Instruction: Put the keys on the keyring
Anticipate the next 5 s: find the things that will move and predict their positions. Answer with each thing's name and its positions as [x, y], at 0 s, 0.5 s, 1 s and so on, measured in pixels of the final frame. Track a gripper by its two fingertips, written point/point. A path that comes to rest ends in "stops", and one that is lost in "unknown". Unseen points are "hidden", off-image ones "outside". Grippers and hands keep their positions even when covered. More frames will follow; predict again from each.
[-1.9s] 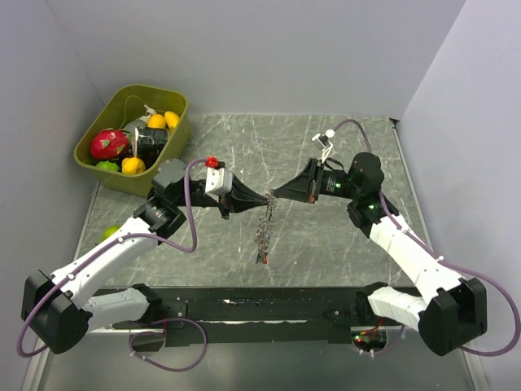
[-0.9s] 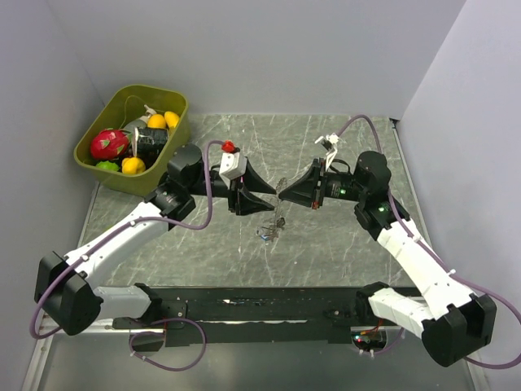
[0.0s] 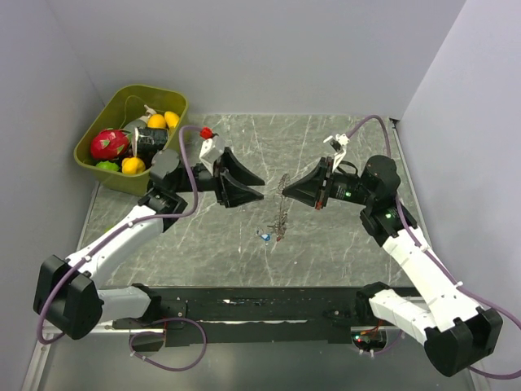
large metal keyring with keys: [282, 204] [280, 208] [279, 207] [282, 202] [276, 211] [271, 213] [272, 213] [273, 213] [273, 218] [269, 220] [277, 211]
robot's left gripper: [264, 183]/[263, 195] [270, 191]/[268, 198] [277, 193]/[275, 198] [279, 195]/[279, 195] [277, 194]/[277, 194] [273, 197]/[273, 197] [273, 198]/[273, 198] [275, 199]/[275, 199] [275, 200]/[275, 200] [275, 185]/[275, 197] [265, 176]/[265, 188]
robot's right gripper: [283, 190]/[283, 190] [284, 187]/[284, 187] [284, 187]/[284, 187] [285, 187]/[285, 187] [282, 189]/[286, 184] [286, 203]/[289, 186] [281, 203]/[282, 194] [276, 203]/[276, 199] [275, 201]/[275, 201] [275, 200]/[275, 200] [281, 195]/[281, 195]

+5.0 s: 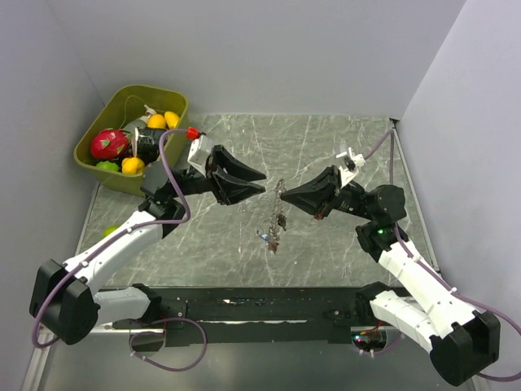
large metal keyring with keys: [277, 211] [278, 204] [277, 205] [280, 208] [280, 208] [282, 208] [282, 206] [266, 202] [232, 190] [223, 189] [215, 188]
robot's left gripper: [265, 176]/[265, 188] [273, 186]/[272, 194] [279, 189]/[278, 195] [281, 190]/[280, 194] [281, 193]/[281, 194] [282, 193]/[281, 194] [282, 191]/[282, 191] [266, 188]/[266, 188] [233, 190]/[233, 190] [213, 174]/[213, 174] [212, 174]/[212, 174]
robot's right gripper: [281, 194]/[281, 194] [282, 190]/[282, 190] [282, 190]/[282, 190] [283, 191]/[283, 191] [284, 190]/[284, 190] [284, 191]/[284, 191] [282, 196]/[284, 184] [283, 205]/[293, 184] [283, 203]/[300, 194] [266, 216]/[288, 209] [256, 214]/[272, 210]

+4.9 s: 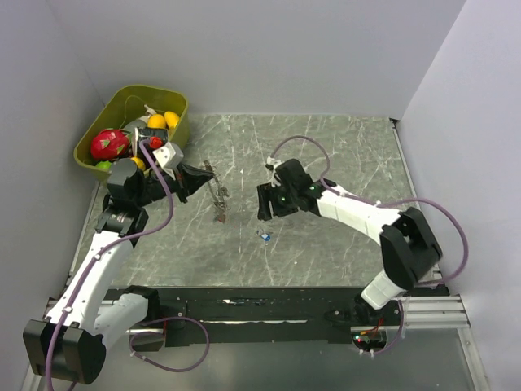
robot's right gripper: [259, 217]/[275, 213] [252, 224]/[266, 221] [256, 228]/[264, 227] [259, 227]/[259, 227] [258, 228]/[259, 228] [259, 230]/[259, 230] [256, 225]/[256, 225] [248, 226]/[260, 221] [250, 233]/[260, 228] [252, 232]/[259, 229] [255, 231]/[255, 231]

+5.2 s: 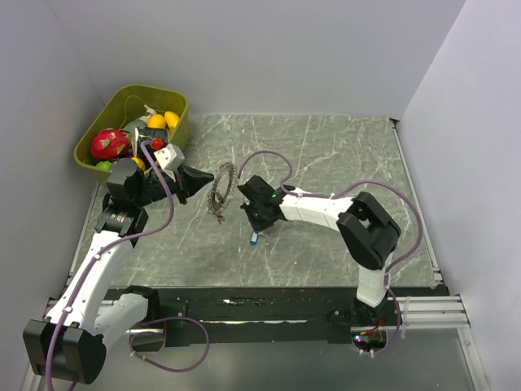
large metal keyring with keys: [222, 188] [219, 193] [219, 192] [230, 199] [242, 202] [244, 205] [244, 207] [243, 209] [245, 207] stops
key with blue tag: [255, 237] [257, 221] [257, 213] [250, 203] stops
robot's left gripper: [213, 176]/[213, 176] [213, 178]/[213, 178] [213, 180]/[213, 180] [226, 185]/[226, 185] [239, 190]/[239, 190] [243, 192]/[243, 192] stops
robot's right gripper: [256, 230]/[256, 230] [257, 213]/[257, 213] [260, 205]/[260, 205] [252, 197]/[252, 197] [251, 196]/[251, 196] [249, 197]/[249, 197] [246, 199]/[246, 199] [245, 197]/[245, 197] [245, 194]/[245, 194] [248, 194]/[248, 194] [249, 196]/[249, 196]

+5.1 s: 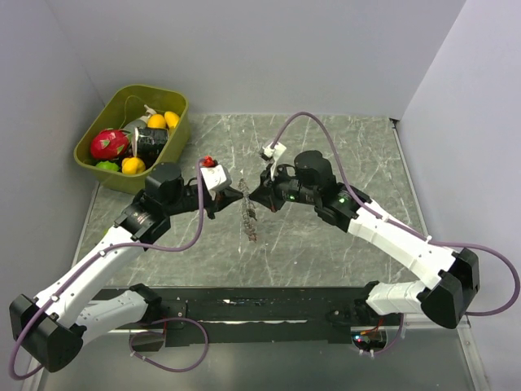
large metal keyring with keys: [247, 207] [250, 209] [253, 215] [254, 214] [255, 216] [256, 220] [256, 218] [256, 215] [260, 213] [265, 216] [266, 214]
key with blue tag: [250, 205] [252, 206] [256, 211] [258, 210] [258, 211] [258, 214] [259, 213] [260, 213] [265, 211] [268, 213] [269, 212]
robot's left gripper: [243, 195]/[243, 195] [247, 195]/[247, 195] [250, 199]/[250, 199] [252, 200]/[252, 200] [253, 201]/[253, 201] [253, 203]/[253, 203] [253, 203]/[253, 203] [252, 200]/[253, 202] [255, 182]/[256, 201] [262, 189]/[262, 202] [266, 198]/[266, 201]
robot's right gripper: [249, 196]/[249, 196] [256, 210]/[269, 189] [260, 210]/[262, 194] [258, 213]/[258, 201] [258, 208]/[260, 196] [258, 207]/[260, 195] [256, 206]/[256, 204] [257, 205]/[257, 205] [263, 198]/[263, 198] [269, 203]/[269, 203] [268, 202]/[268, 202]

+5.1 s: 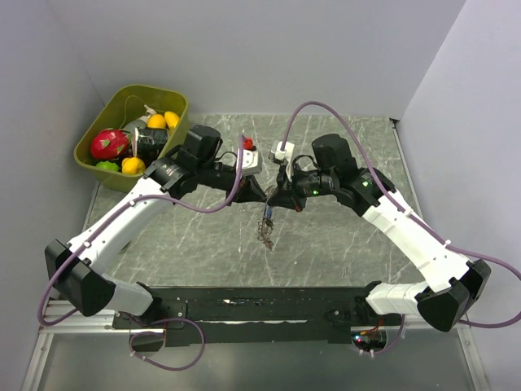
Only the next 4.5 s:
key with blue tag: [269, 212] [269, 215] [273, 210] [275, 205] [274, 208] [276, 208] [277, 208] stops
robot's left gripper: [267, 199]/[267, 199] [268, 204]/[268, 204] [269, 199]/[269, 199] [270, 193]/[270, 193] [270, 195]/[270, 195] [270, 197]/[270, 197] [270, 182]/[269, 199] [268, 179]/[268, 194] [274, 194]/[274, 199] [277, 197]/[277, 197]
robot's right gripper: [268, 202]/[268, 202] [268, 206]/[275, 191] [282, 198]/[286, 185] [280, 204]/[279, 190] [273, 203]/[272, 191] [269, 197]/[269, 197] [272, 189]/[272, 189] [275, 198]/[275, 198] stops

